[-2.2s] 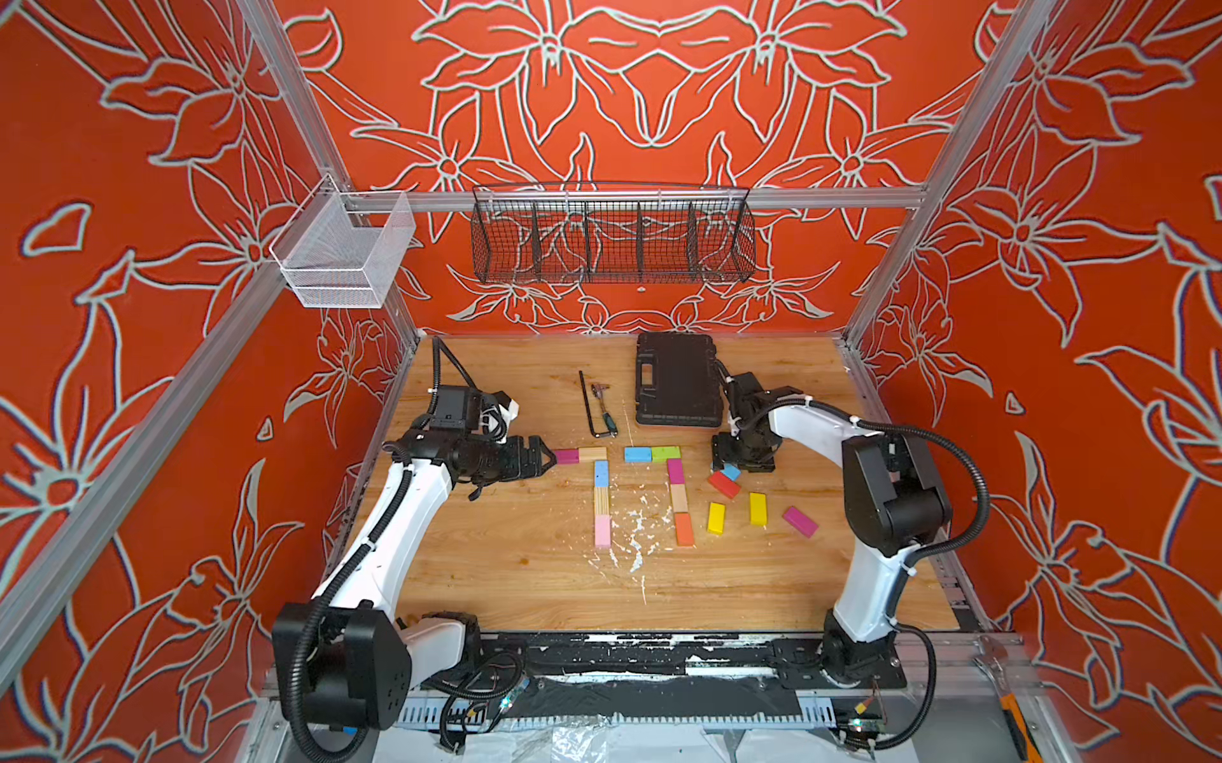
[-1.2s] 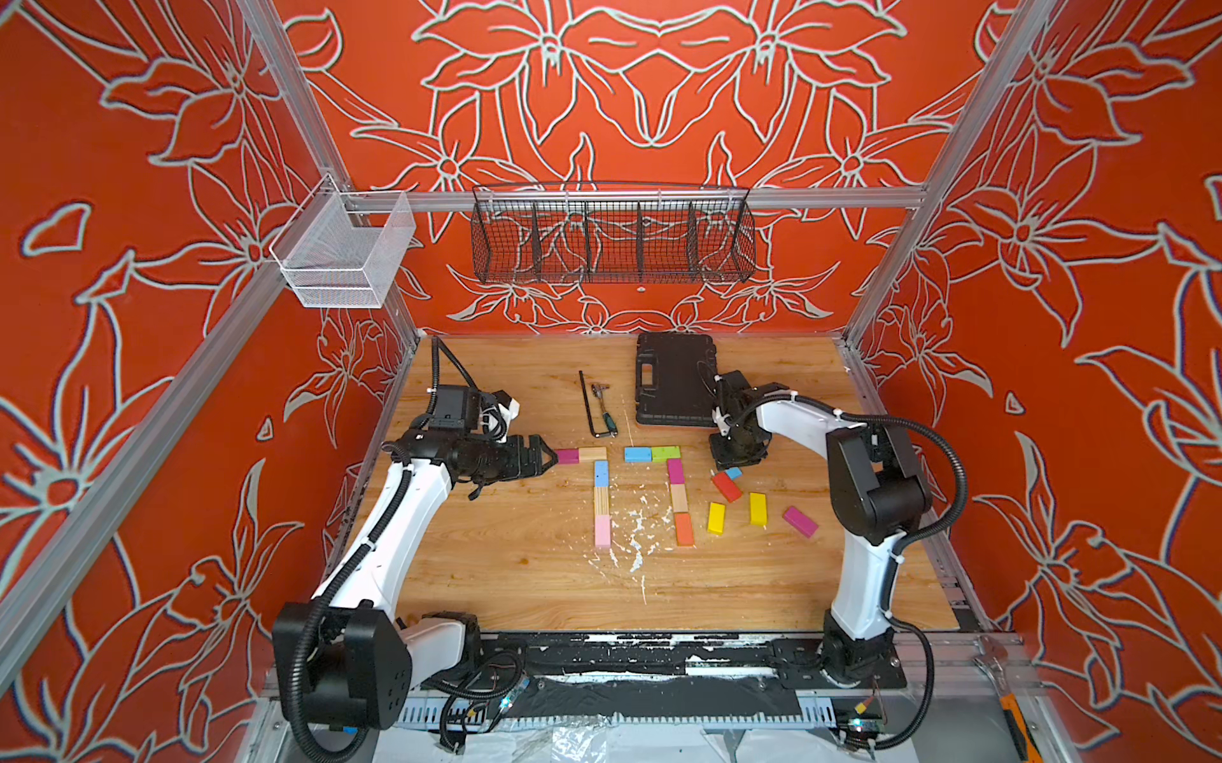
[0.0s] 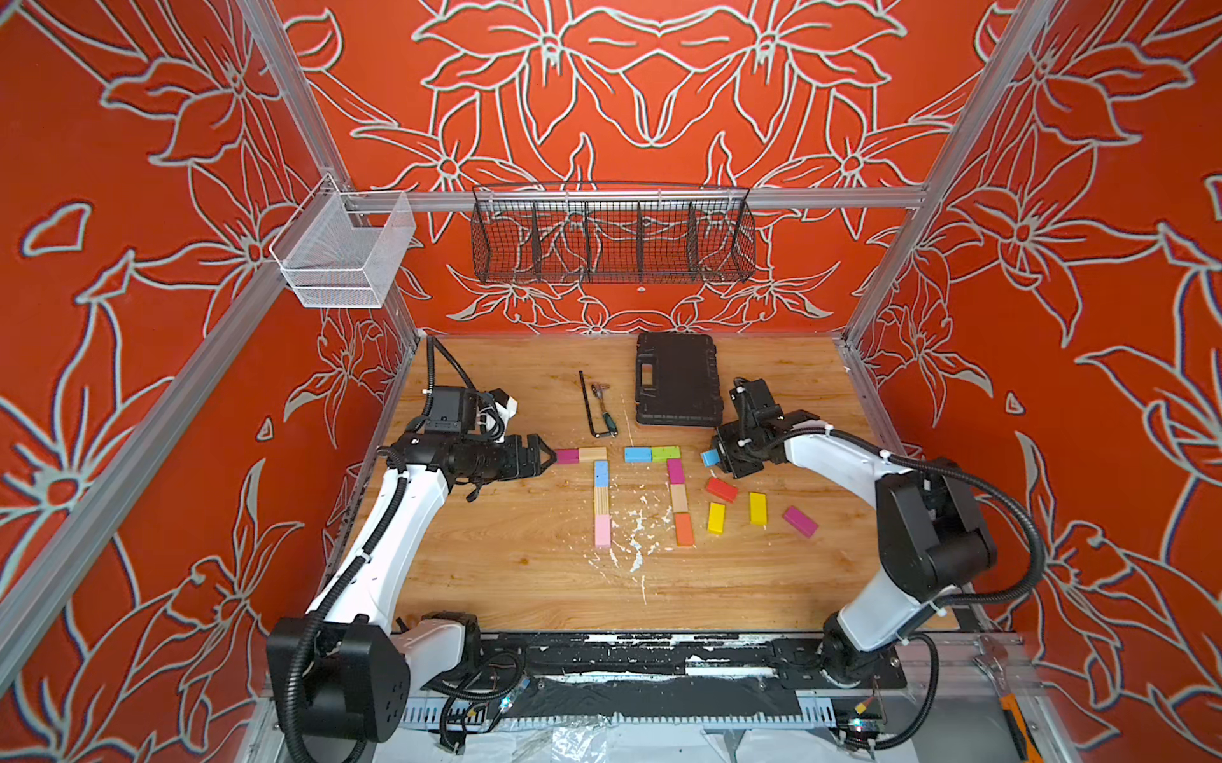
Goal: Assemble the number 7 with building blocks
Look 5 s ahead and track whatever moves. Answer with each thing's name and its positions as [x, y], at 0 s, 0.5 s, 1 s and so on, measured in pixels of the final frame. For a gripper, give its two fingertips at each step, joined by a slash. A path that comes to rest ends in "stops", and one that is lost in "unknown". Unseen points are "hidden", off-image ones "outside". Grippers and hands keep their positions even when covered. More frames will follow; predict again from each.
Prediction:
right gripper: [714, 446]/[726, 467] [708, 446]/[718, 467] [703, 443]/[712, 464] [699, 443]/[709, 464] [691, 443]/[701, 470] [709, 410]/[729, 445] [705, 446]/[727, 473] [699, 481]/[721, 500] [702, 483]/[719, 500] [707, 478]/[722, 494] [725, 464]/[737, 479]

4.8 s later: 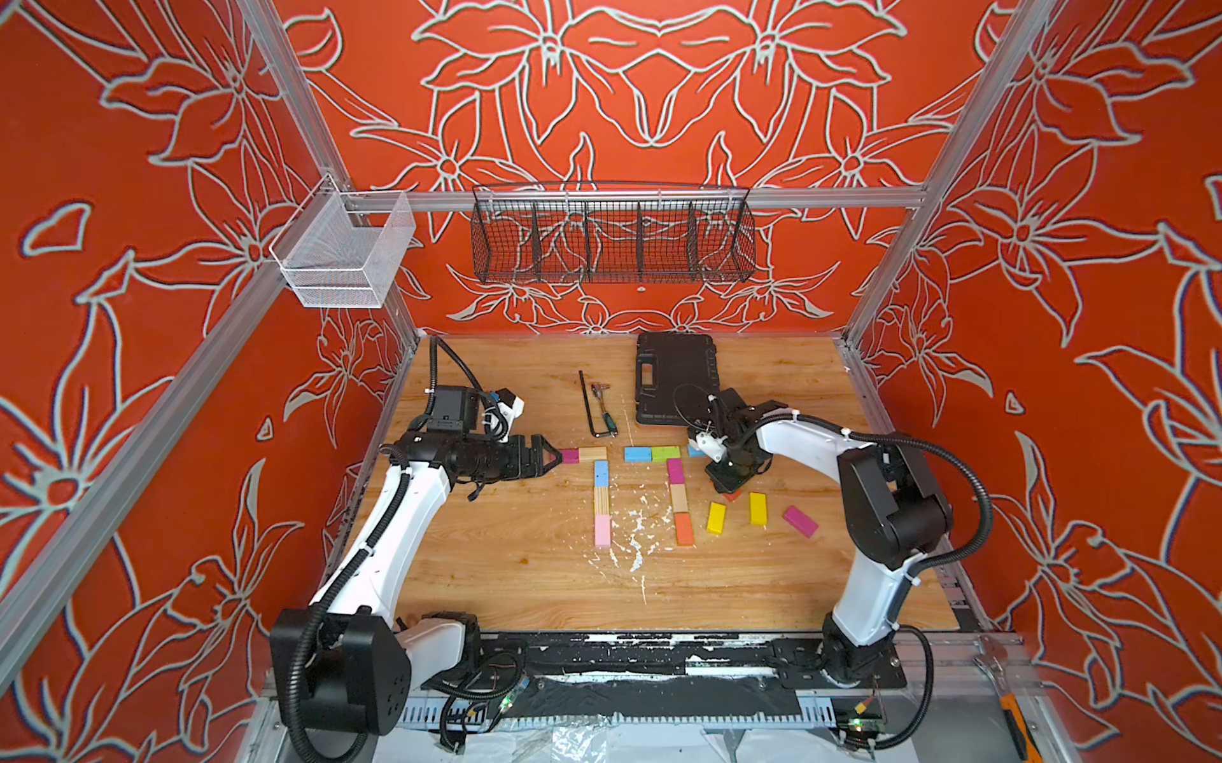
red block: hidden [768, 446] [758, 456] [744, 463] [734, 455] [727, 444] stops
right gripper: [710, 475]/[724, 490] [746, 448]/[758, 463] [755, 445]/[767, 465] [745, 452]/[757, 474] [736, 445]/[747, 466] [729, 432]/[738, 453] [726, 430]/[737, 452] [729, 416]/[743, 436] [735, 396]/[752, 411] [727, 414]/[744, 421] [719, 419]/[736, 425]

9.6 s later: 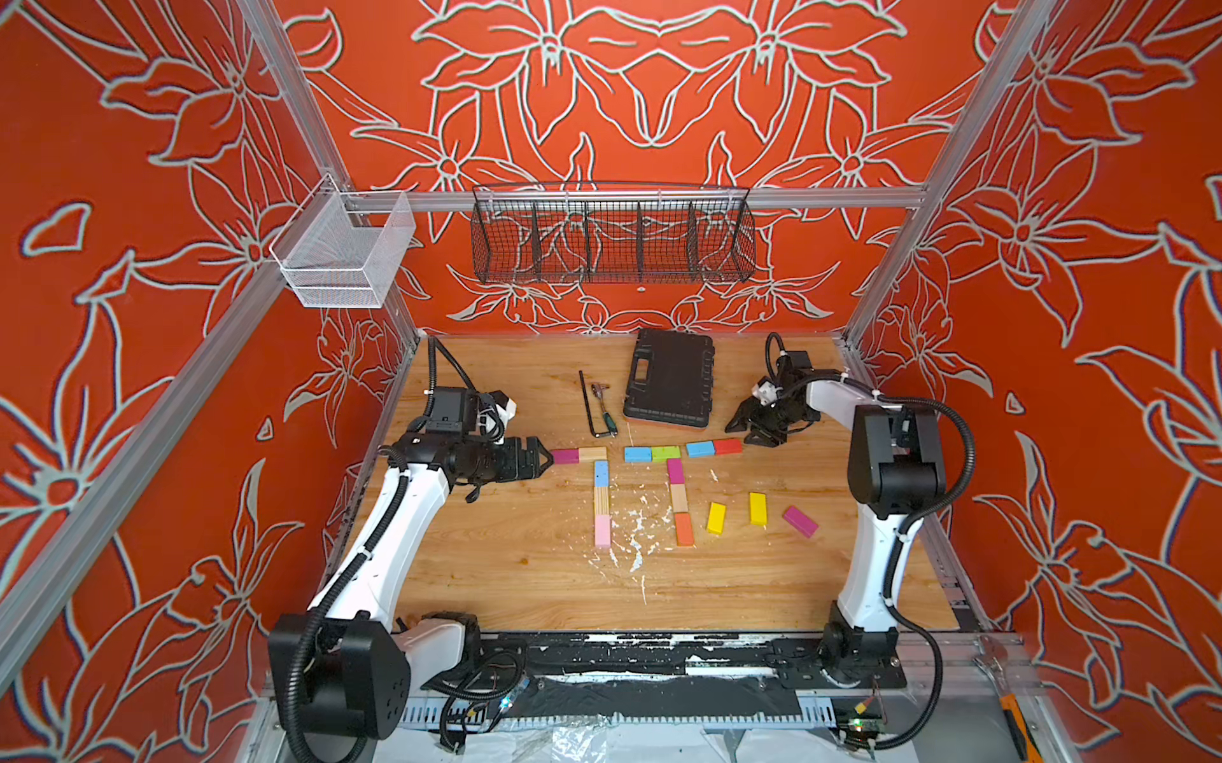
right gripper: [726, 429]/[745, 441] [722, 433]/[741, 444] [721, 436]/[740, 448] [688, 439]/[708, 447] [661, 441]/[682, 447] [659, 443]/[680, 449] [661, 446]/[682, 452] [666, 446]/[687, 452] [674, 442]/[695, 448] [693, 431]/[716, 439] [712, 420]/[737, 429]

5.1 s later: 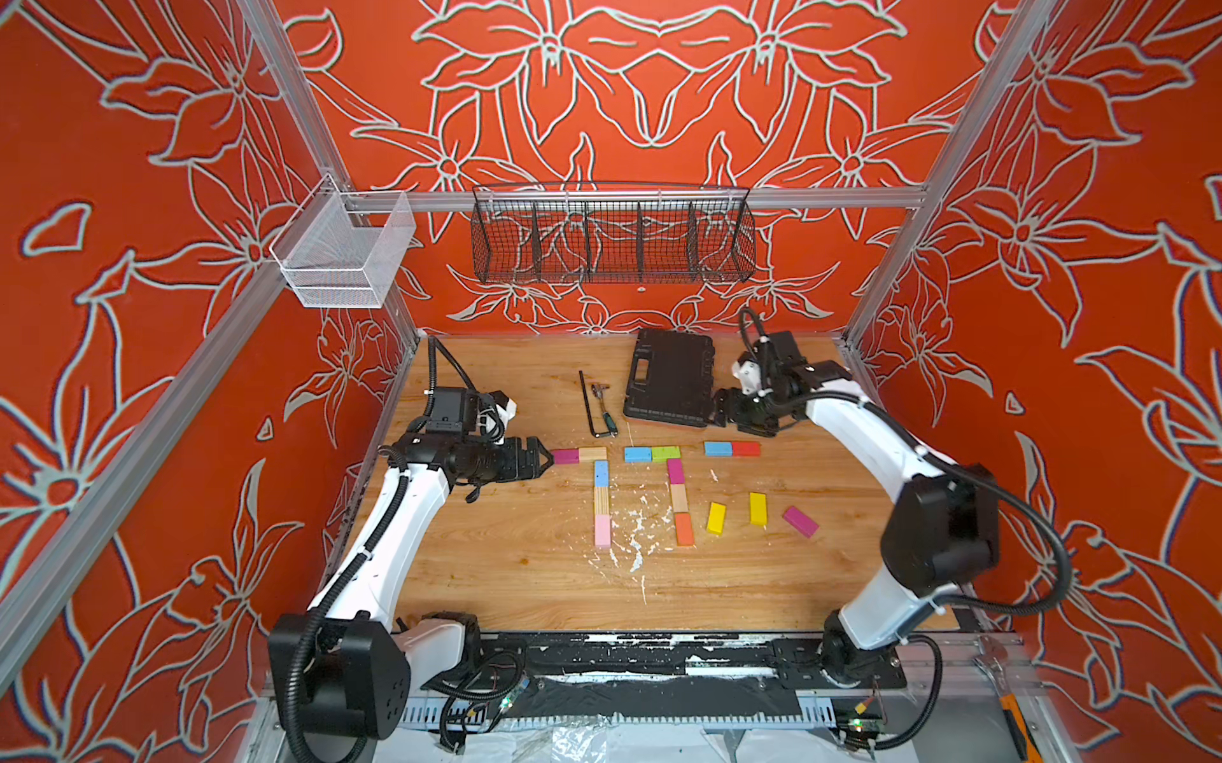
yellow block: [758, 507] [758, 510] [758, 511] [758, 511] [764, 485] [762, 475] stops
right gripper: [716, 418]/[741, 427] [732, 474]/[759, 479] [745, 519]/[773, 521] [748, 515]/[769, 517] [754, 488]/[773, 490] [750, 479]/[771, 479] stops

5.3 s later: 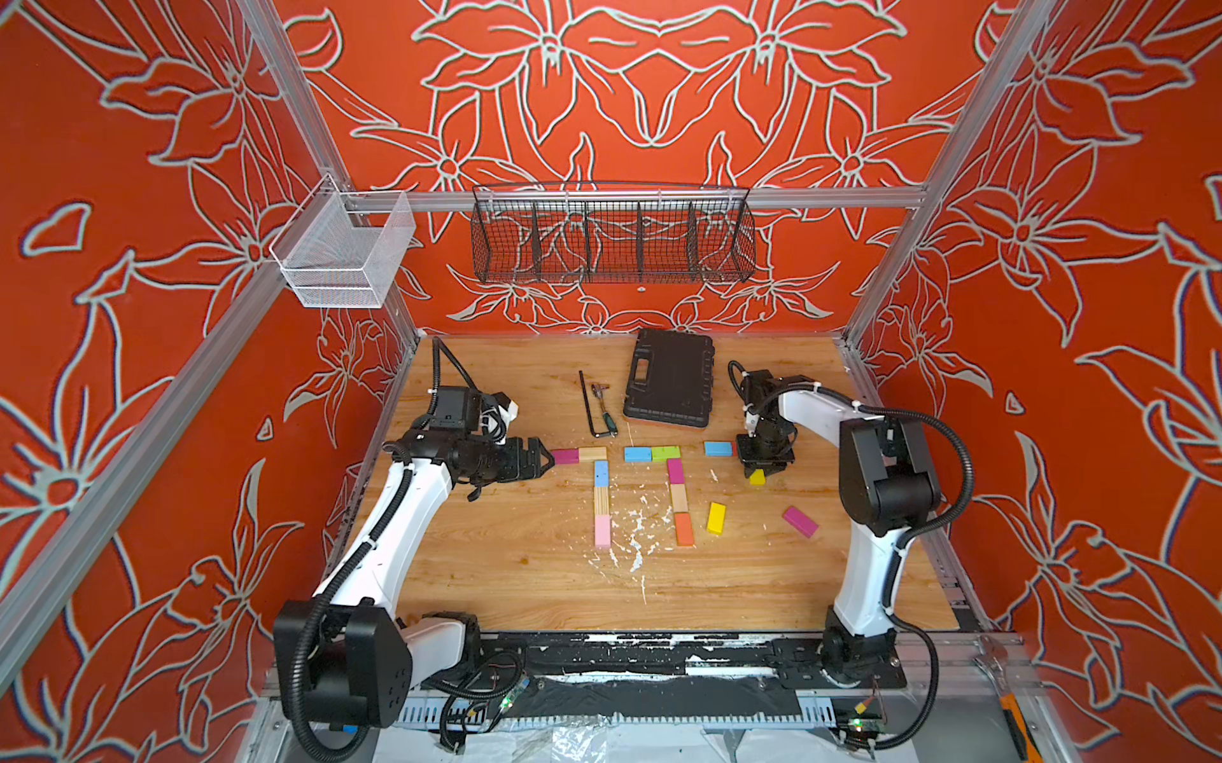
yellow block: [716, 517] [716, 517] [716, 517] [716, 517] [716, 517] [716, 517] [731, 516] [764, 511] [758, 501] stops
right gripper: [747, 473]/[768, 473] [747, 473]/[769, 473] [745, 473]/[773, 473] [722, 481]/[752, 483] [700, 489]/[730, 493] [705, 505]/[732, 509] [722, 510]/[743, 513] [754, 504]/[775, 505] [748, 493]/[769, 495] stops

